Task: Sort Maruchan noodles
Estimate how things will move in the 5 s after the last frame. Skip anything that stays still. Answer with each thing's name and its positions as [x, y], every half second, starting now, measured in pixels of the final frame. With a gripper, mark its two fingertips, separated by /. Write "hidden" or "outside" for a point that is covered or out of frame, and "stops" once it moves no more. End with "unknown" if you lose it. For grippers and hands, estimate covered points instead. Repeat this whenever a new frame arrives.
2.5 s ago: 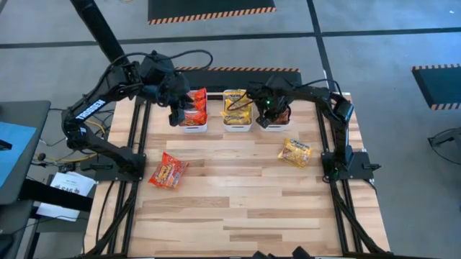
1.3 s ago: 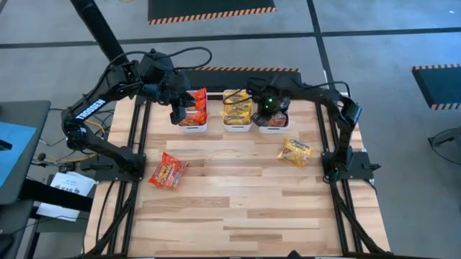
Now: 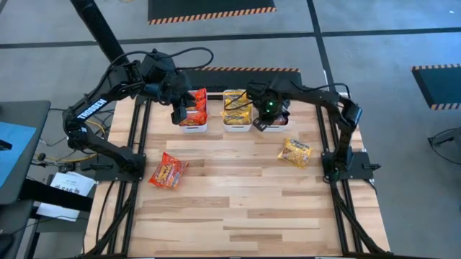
yellow noodle packet: [295, 153] [295, 153] [295, 153] [295, 152] [294, 152] [291, 152] [275, 152] [253, 140] [237, 122] [237, 114] [237, 113]
robot's left gripper: [196, 99]/[197, 104] [190, 107]/[191, 111] [189, 126]/[190, 130] [184, 133]/[185, 137] stops
robot's right gripper: [269, 125]/[272, 122] [274, 139]/[278, 135] [289, 158]/[294, 155] [294, 160]/[302, 157] [292, 153]/[302, 153] [291, 153]/[295, 153] [280, 156]/[280, 156] [252, 144]/[252, 144] [239, 124]/[239, 124] [239, 116]/[239, 116] [237, 110]/[237, 110]

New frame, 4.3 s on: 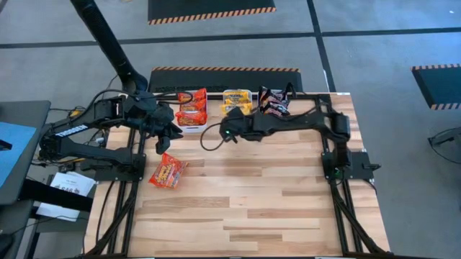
robot's left gripper: [183, 132]/[183, 136] [183, 132]/[183, 135] [183, 131]/[183, 135] [183, 131]/[183, 135] [183, 131]/[183, 135] [183, 131]/[183, 135] [182, 130]/[183, 134] [172, 133]/[175, 139] [163, 151]/[168, 155] [166, 165]/[172, 167] [168, 168]/[175, 170]
robot's right gripper: [236, 119]/[236, 119] [241, 109]/[241, 109] [238, 117]/[238, 117] [235, 121]/[240, 118] [229, 124]/[234, 121] [230, 123]/[234, 121] [229, 123]/[233, 121] [228, 125]/[232, 122] [234, 120]/[238, 117] [241, 122]/[245, 118] [243, 121]/[246, 116]

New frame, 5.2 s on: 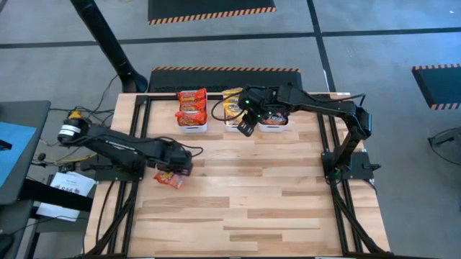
red noodle packet: [173, 171] [175, 170] [185, 165] [188, 143] [190, 121] [191, 113] [191, 112] [190, 113] stops
robot's left gripper: [170, 169]/[177, 171] [172, 169]/[175, 170] [187, 166]/[187, 166] [191, 145]/[191, 145] [188, 124]/[188, 124] [192, 119]/[192, 119] [193, 112]/[193, 112] [194, 115]/[194, 116] stops

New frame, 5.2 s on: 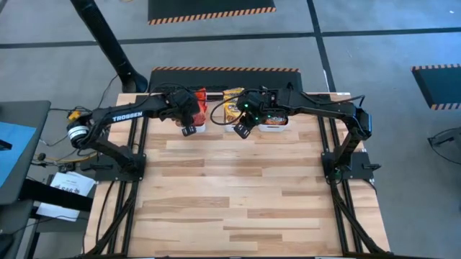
robot's left gripper: [191, 115]/[192, 119] [190, 117]/[192, 121] [191, 118]/[193, 122] [194, 123]/[196, 127] [191, 125]/[193, 128] [189, 129]/[191, 132] [192, 124]/[193, 127] [196, 118]/[198, 121] [181, 130]/[182, 134] [172, 133]/[173, 137] [176, 136]/[177, 139]
robot's right gripper: [240, 124]/[244, 119] [240, 124]/[244, 119] [240, 124]/[244, 120] [240, 124]/[244, 120] [240, 124]/[244, 120] [241, 124]/[244, 120] [241, 124]/[244, 120] [243, 126]/[246, 122] [253, 125]/[255, 120] [257, 132]/[258, 128] [266, 137]/[266, 132]

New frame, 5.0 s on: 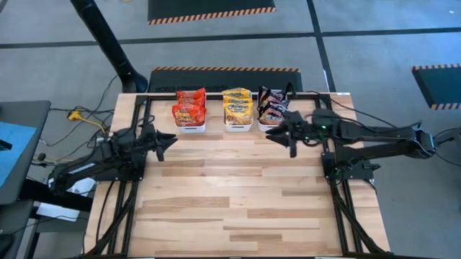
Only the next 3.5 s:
robot's right gripper: [266, 137]/[266, 132] [283, 144]/[282, 139] [288, 150]/[287, 145] [286, 146]/[286, 142] stops

